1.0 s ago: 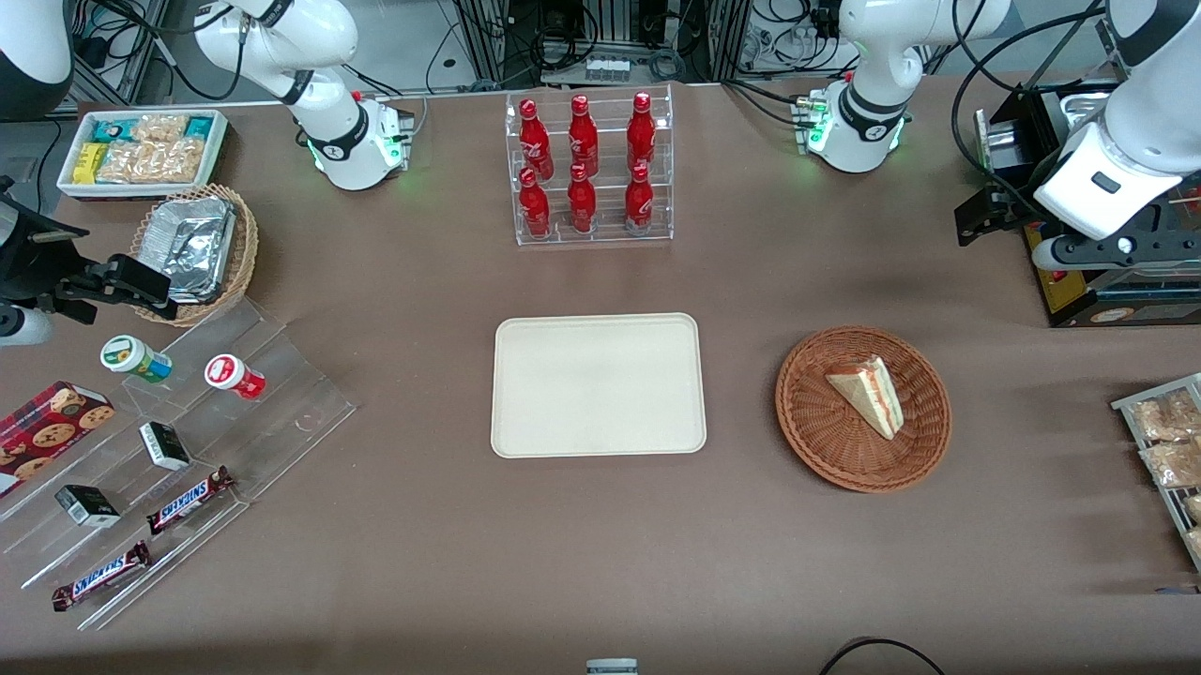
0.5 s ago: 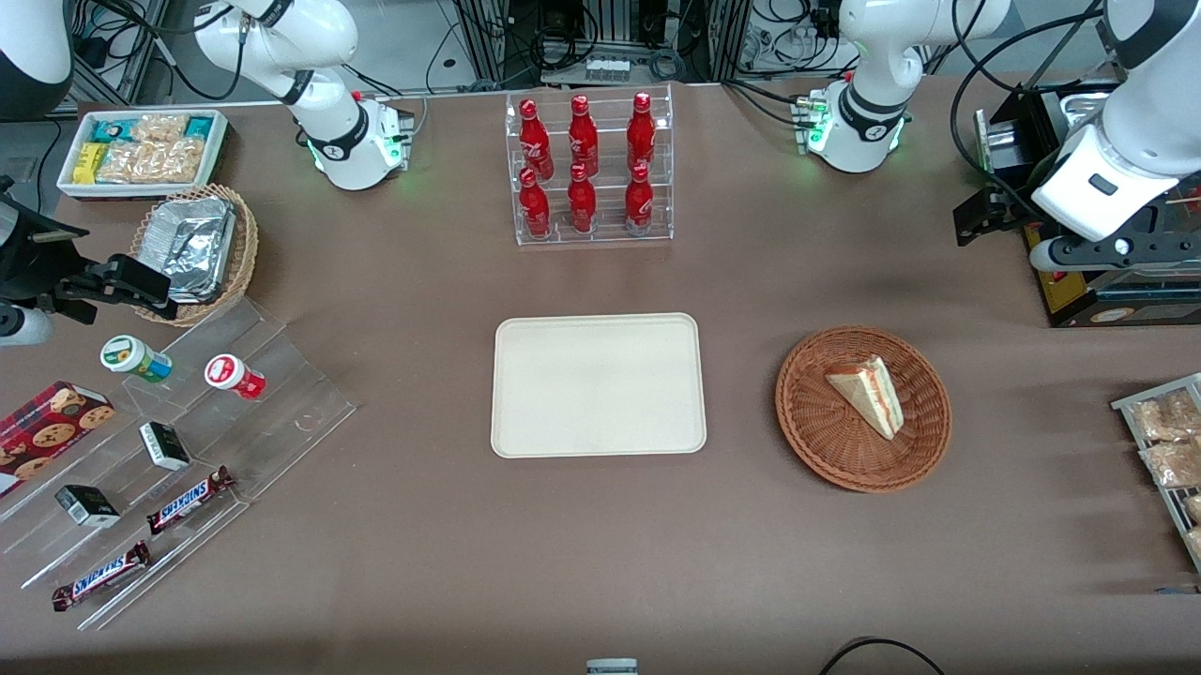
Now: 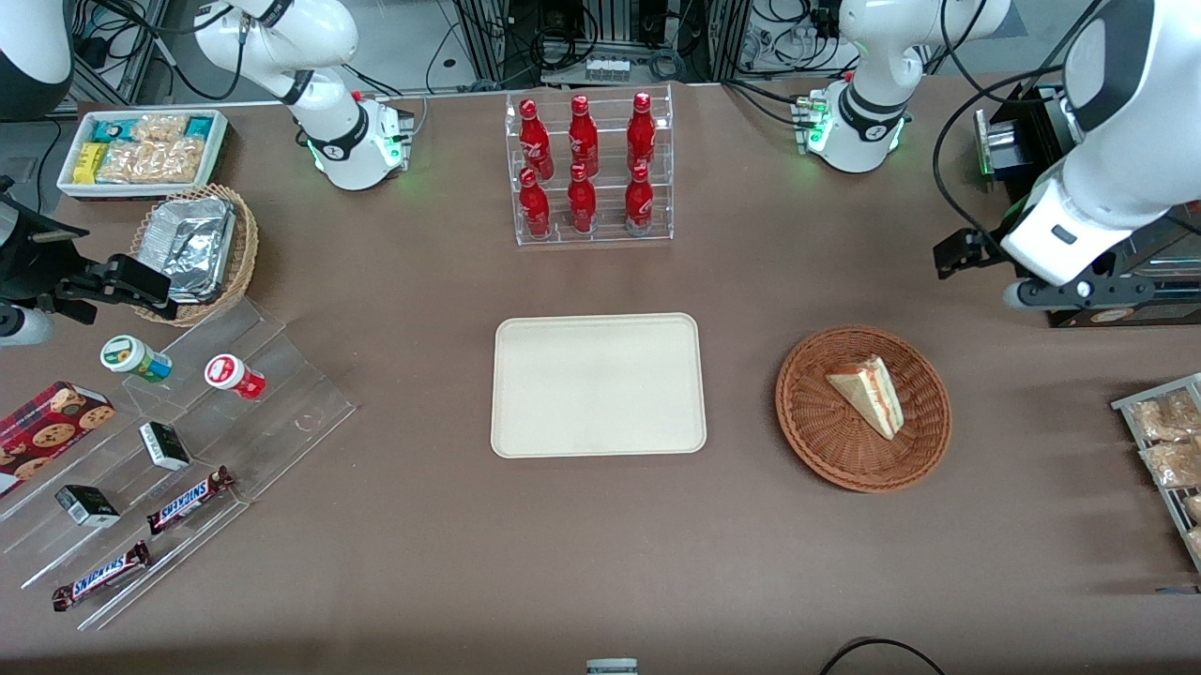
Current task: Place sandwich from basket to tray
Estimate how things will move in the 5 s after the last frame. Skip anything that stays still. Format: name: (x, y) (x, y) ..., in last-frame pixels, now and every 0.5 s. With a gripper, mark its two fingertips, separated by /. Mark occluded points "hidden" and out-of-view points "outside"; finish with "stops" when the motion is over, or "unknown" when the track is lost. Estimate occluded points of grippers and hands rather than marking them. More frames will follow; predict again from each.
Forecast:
triangular sandwich: (869, 394) (869, 394) (869, 394) (869, 394) (869, 394) (869, 394) (869, 394) (869, 394) (852, 394) (828, 394) (781, 393)
gripper: (943, 273)/(1014, 270) (924, 319)/(990, 316) (907, 357)/(966, 346) (872, 375)/(922, 353) (853, 389)/(899, 366) (847, 385)/(892, 363) (844, 382)/(886, 361) (857, 377)/(869, 370) (864, 378)/(871, 374) (836, 366)/(844, 363) (774, 355)/(783, 354)

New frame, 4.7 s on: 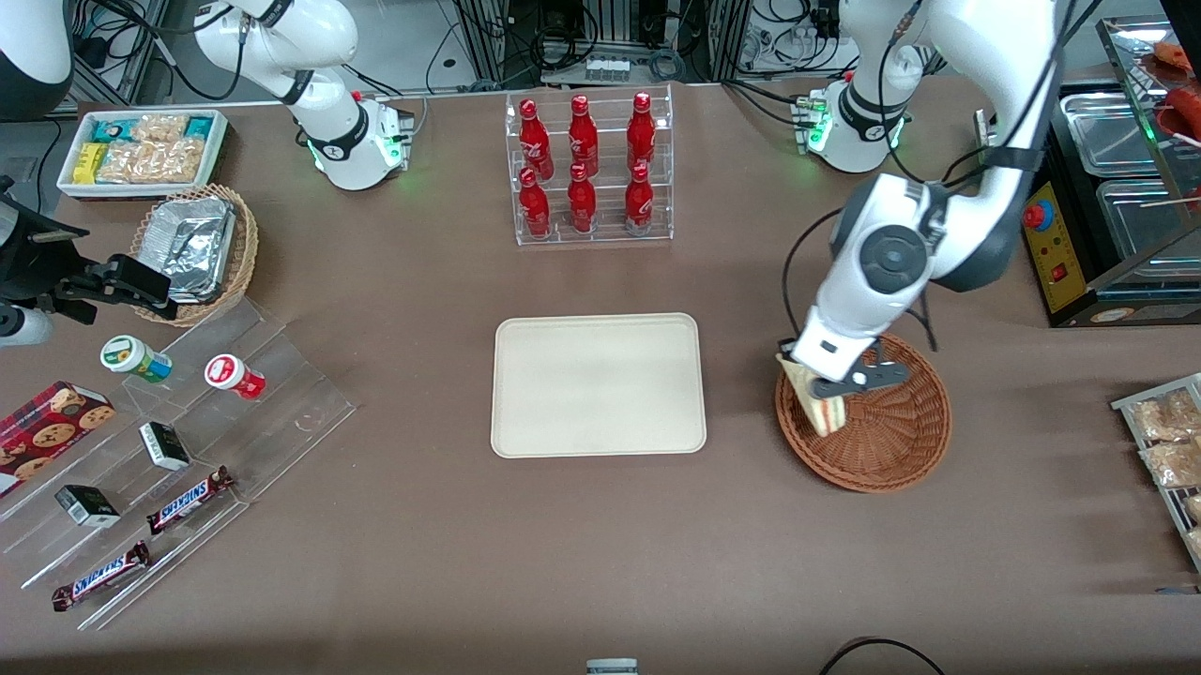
triangular sandwich: (816, 394) (750, 392) (695, 394) (661, 399) (647, 398) stops
gripper: (806, 361)/(815, 359) (742, 353)/(751, 353) (694, 356)/(703, 357) (664, 366)/(672, 367) (649, 369)/(657, 370) (644, 366)/(659, 370) (625, 362)/(672, 370) (625, 366)/(676, 371) (640, 376)/(697, 381) (736, 396)/(800, 393) (843, 390)/(912, 385)

